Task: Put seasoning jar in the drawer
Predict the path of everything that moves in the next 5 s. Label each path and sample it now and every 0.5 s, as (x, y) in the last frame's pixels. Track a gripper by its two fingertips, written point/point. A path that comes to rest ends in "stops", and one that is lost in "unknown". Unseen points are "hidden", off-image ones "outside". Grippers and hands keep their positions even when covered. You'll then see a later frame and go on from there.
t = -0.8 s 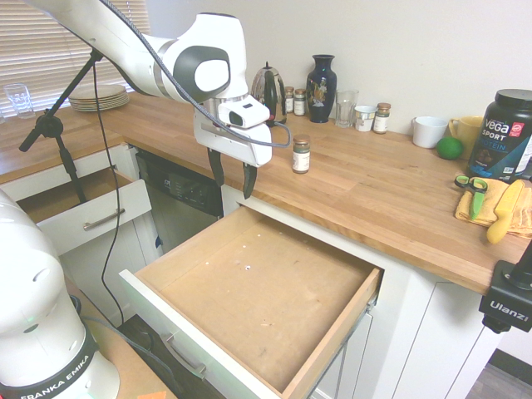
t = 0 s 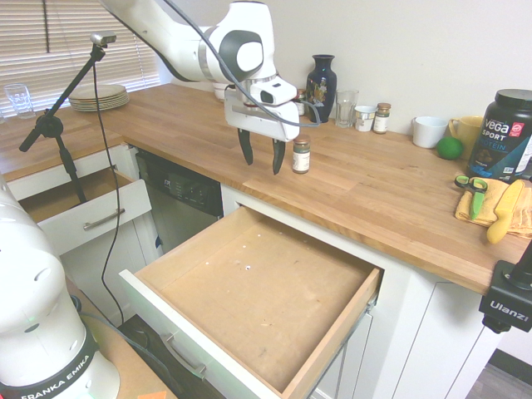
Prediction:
glass seasoning jar with white label: (301, 155) (301, 155) (301, 155) (301, 155) (301, 155) (303, 156) (306, 157) (305, 152) (295, 153) (269, 187) (252, 225)
gripper: (277, 171)/(253, 163) (291, 158)/(270, 151) (311, 159)/(291, 152) (316, 166)/(296, 158) (317, 169)/(297, 161) (315, 169)/(300, 163) (314, 168)/(304, 164) (314, 161)/(304, 158) (305, 166)/(294, 161) (279, 203)/(267, 197) (259, 246)/(247, 238)

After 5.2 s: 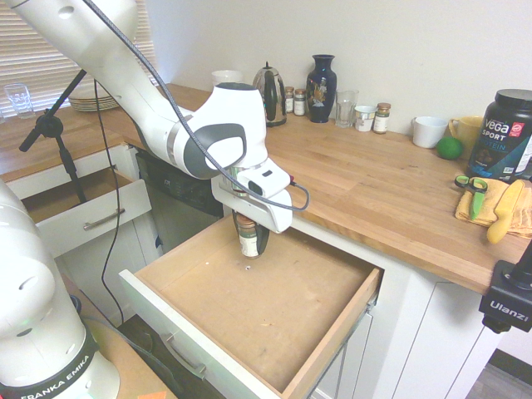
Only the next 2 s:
glass seasoning jar with white label: (248, 237) (250, 270) (249, 284) stops
gripper: (261, 251)/(249, 244) (263, 283)/(252, 276) (259, 297)/(249, 289) (258, 296)/(247, 287) (270, 290)/(251, 274)

